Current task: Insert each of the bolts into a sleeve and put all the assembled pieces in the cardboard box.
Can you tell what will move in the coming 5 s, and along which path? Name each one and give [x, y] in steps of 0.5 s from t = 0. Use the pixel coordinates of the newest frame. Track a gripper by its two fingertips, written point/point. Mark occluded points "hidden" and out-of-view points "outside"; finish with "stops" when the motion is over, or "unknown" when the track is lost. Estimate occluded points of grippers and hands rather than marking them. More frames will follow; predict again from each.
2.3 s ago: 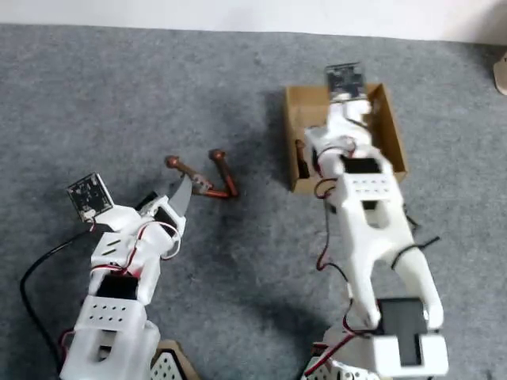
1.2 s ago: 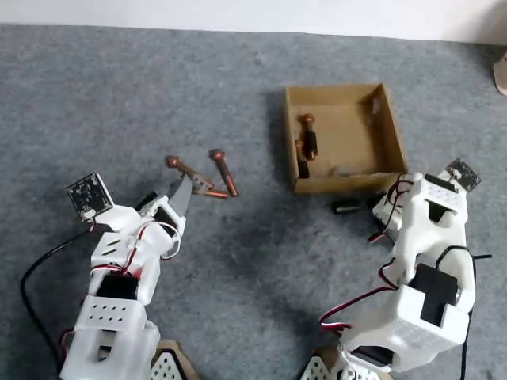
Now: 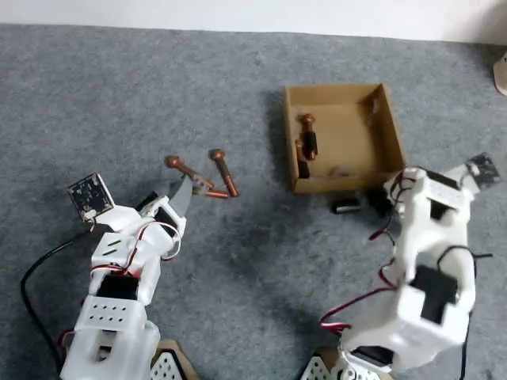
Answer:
right gripper: [371, 195]/[386, 220] [371, 192]/[385, 219] [370, 192]/[385, 217] [369, 191]/[387, 216] [367, 189]/[384, 214] [360, 188]/[378, 212] [343, 194]/[369, 203] [339, 201]/[362, 195] [347, 206]/[357, 188] [346, 209]/[350, 188] [342, 211]/[344, 190]

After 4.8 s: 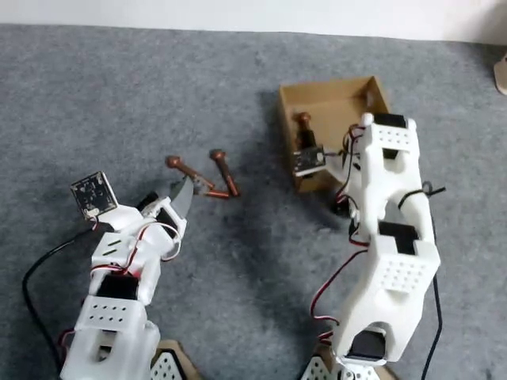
left gripper: [155, 192]/[189, 177] [155, 192]/[189, 177] [155, 192]/[189, 177] [155, 192]/[189, 177] [155, 192]/[189, 177] [155, 192]/[189, 177] [155, 192]/[189, 177] [155, 193]/[189, 177] [152, 192]/[186, 176] [151, 176]/[182, 162] [158, 174]/[183, 163]
right gripper: [342, 211]/[345, 191] [341, 211]/[341, 190] [341, 212]/[341, 193] [341, 213]/[341, 194] [344, 215]/[343, 195] [346, 216]/[344, 197] [345, 215]/[345, 198] [344, 212]/[349, 198] [324, 206]/[335, 197] [306, 222]/[320, 218] [303, 220]/[317, 216]

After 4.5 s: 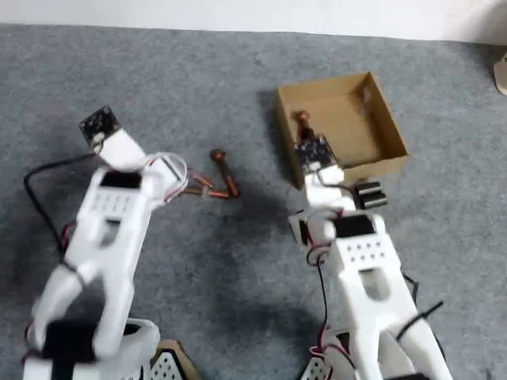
copper bolt: [189, 173] [188, 174] [186, 176] [184, 172] [197, 163] [229, 163] [238, 170] [244, 176] [243, 180] [240, 178] [238, 177]
copper bolt: [200, 191] [198, 197] [196, 202] [195, 206] [195, 206] hidden hidden hidden hidden hidden hidden
black sleeve: hidden hidden hidden [297, 217] [281, 211] [277, 196] [271, 199] [269, 199] [267, 202] [262, 209] [257, 216]
left gripper: [151, 176]/[182, 162] [158, 174]/[183, 163] [166, 172]/[183, 164] [171, 164]/[183, 158] [187, 151]/[198, 146] [219, 148]/[232, 142] [227, 156]/[241, 150] [231, 162]/[246, 156] [232, 166]/[246, 160] [229, 165]/[243, 158] [226, 163]/[239, 157]
right gripper: [306, 222]/[320, 218] [303, 220]/[317, 216] [300, 218]/[315, 213] [289, 218]/[303, 212] [272, 213]/[287, 204] [268, 197]/[283, 187] [261, 200]/[277, 190] [258, 202]/[274, 191] [257, 205]/[272, 193] [252, 212]/[268, 200] [248, 219]/[263, 207]

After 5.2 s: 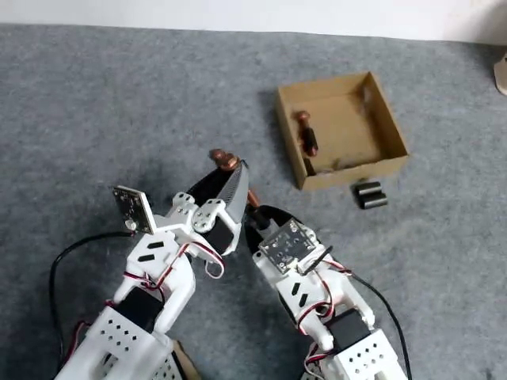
copper bolt: [242, 180] [242, 185] [246, 192] [270, 201] [290, 207] [302, 192] [316, 139] [325, 120] [324, 126] [322, 133] [322, 135]
black sleeve: [257, 216] [257, 216] [258, 216] [275, 211] [291, 209] [302, 193] [314, 146] hidden hidden [320, 131] [320, 131]
left gripper: [231, 167]/[244, 161] [231, 170]/[243, 165] [234, 177]/[248, 173] [240, 188]/[275, 195] [223, 189]/[271, 198] [185, 180]/[225, 178] [183, 179]/[189, 180] stops
right gripper: [248, 219]/[263, 207] [248, 219]/[263, 207] [248, 219]/[264, 207] [263, 207]/[281, 197] [277, 203]/[295, 193] [289, 190]/[306, 179] [305, 136]/[320, 129] [320, 120]/[336, 116] [341, 145]/[358, 150] [362, 171]/[380, 184] [360, 188]/[380, 208]

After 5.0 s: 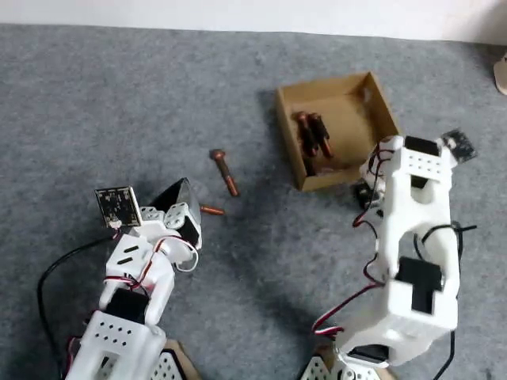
copper bolt: [195, 206] [195, 206] [195, 206] [195, 206] [195, 206] [195, 206] [195, 206] [195, 206] [195, 206] [190, 213] [181, 193]
black sleeve: [373, 200] [373, 200] [373, 199] [370, 201] [362, 203] [345, 207] [329, 211] [322, 214] [322, 217] [306, 231] hidden
left gripper: [182, 179]/[187, 179] [182, 179]/[187, 179] [182, 179]/[187, 179] [181, 191]/[186, 191] [178, 200]/[188, 197] [174, 203]/[191, 196] [170, 205]/[194, 195] [171, 207]/[193, 195] [174, 208]/[189, 197] [174, 208]/[185, 200] [170, 180]/[181, 173]
right gripper: [360, 188]/[380, 208] [356, 184]/[379, 209] [358, 184]/[375, 206] [359, 189]/[374, 208] [353, 193]/[367, 211] [338, 198]/[350, 215] [322, 202]/[334, 219] [316, 205]/[327, 222] [316, 208]/[326, 224] [300, 222]/[312, 236] [290, 233]/[304, 234]

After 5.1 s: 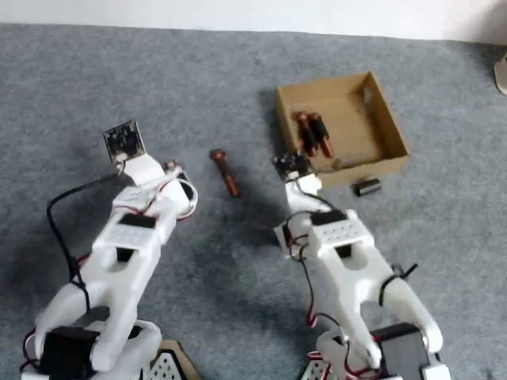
copper bolt: [322, 135] [322, 135] [322, 135] [322, 135] [322, 135] [322, 135] [322, 135] [322, 135] [322, 135] [327, 146] [330, 150]
copper bolt: [179, 188] [208, 150] [225, 145] [250, 161] [274, 180] [298, 200] [314, 189] [334, 139] [329, 126] [340, 125] [344, 125]
black sleeve: [320, 131] [320, 131] [320, 131] [320, 131] [320, 131] [320, 131] [320, 131] [320, 131] hidden [329, 149] [329, 149]
black sleeve: hidden [286, 213] [281, 188] [269, 196] [285, 201] [301, 206] [314, 187] [333, 138] hidden [342, 119] [341, 120]
left gripper: [170, 173]/[181, 166] [199, 138]/[212, 132] [214, 131]/[227, 125] [238, 146]/[252, 139] [227, 162]/[250, 159] [215, 178]/[249, 178] [189, 180]/[218, 175] stops
right gripper: [288, 235]/[303, 233] [278, 211]/[294, 206] [271, 189]/[288, 179] [259, 196]/[276, 185] [274, 198]/[291, 190] [288, 200]/[307, 194] [300, 184]/[320, 179] [320, 136]/[339, 132] [319, 122]/[339, 117] [331, 137]/[356, 136] [350, 158]/[376, 162]

